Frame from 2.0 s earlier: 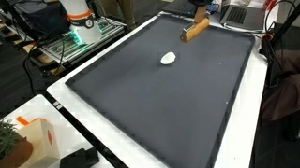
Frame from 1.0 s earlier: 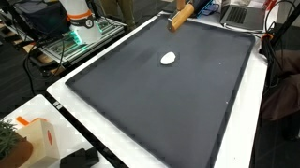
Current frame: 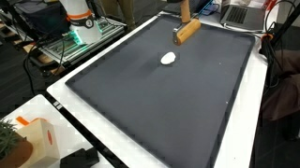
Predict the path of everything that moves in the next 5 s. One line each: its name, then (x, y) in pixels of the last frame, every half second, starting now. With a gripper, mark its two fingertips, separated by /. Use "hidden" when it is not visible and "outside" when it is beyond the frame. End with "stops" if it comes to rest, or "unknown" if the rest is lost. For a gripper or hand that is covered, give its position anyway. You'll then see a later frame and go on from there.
wooden roller: (186, 26) (181, 29) (176, 32) (172, 34) (175, 26) (173, 15) (171, 16) (170, 17) (165, 17) (161, 16) (166, 15)
gripper: outside (166, 2)/outside (161, 4)/outside (162, 7)/(171, 2) outside outside outside outside outside outside outside

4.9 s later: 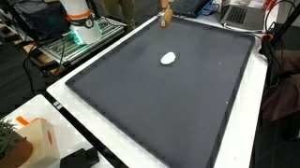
wooden roller: (165, 14) (168, 21) (165, 26) (165, 31) (165, 35) (173, 45) (170, 49) (170, 50) (169, 51) (167, 53) (166, 54)
gripper: outside outside (166, 0)/outside (168, 3)/outside (169, 12)/(165, 8) (177, 23)/(172, 19) (173, 28)/(169, 24) (174, 28)/(171, 24) (174, 30)/(171, 27) (171, 32)/(168, 28) (171, 33)/(168, 29)

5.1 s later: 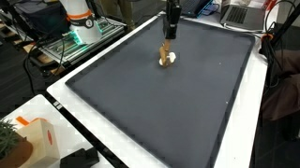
wooden roller: (165, 54) (164, 55) (161, 56) (160, 51) (162, 35) (160, 42) (161, 49) (165, 51) (168, 50) (173, 49) (181, 47)
gripper: (170, 33)/(168, 29) (170, 34)/(168, 30) (167, 36)/(167, 32) (165, 28)/(164, 24) (163, 9)/(162, 5) (160, 19)/(160, 15) (165, 29)/(164, 24) (169, 31)/(168, 27) (173, 30)/(171, 25) (176, 30)/(174, 25) (184, 29)/(182, 24)

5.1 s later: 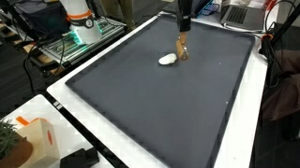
wooden roller: (182, 47) (159, 15) (163, 7) (165, 10) (167, 10) (170, 7) (162, 3) (160, 10) (160, 13) (162, 16) (164, 20)
gripper: (184, 25)/(182, 21) outside outside outside outside outside outside outside outside outside outside

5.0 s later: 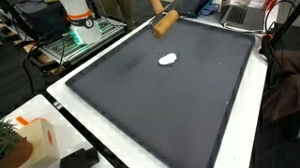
wooden roller: (164, 20) (160, 22) (159, 24) (163, 21) (168, 17) (179, 17) (182, 19) (186, 20) (185, 22) (185, 24) (185, 25)

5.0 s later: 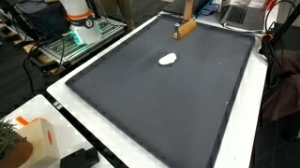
wooden roller: (185, 25) (185, 26) (184, 28) (181, 29) (182, 30) (186, 36) (188, 39) (187, 40) (185, 41) (186, 43) (186, 45)
gripper: outside outside outside outside outside (193, 5)/(198, 2) (200, 12)/(204, 8) (197, 14)/(201, 10) (196, 16)/(200, 12) (202, 20)/(206, 17) (204, 21)/(208, 19)

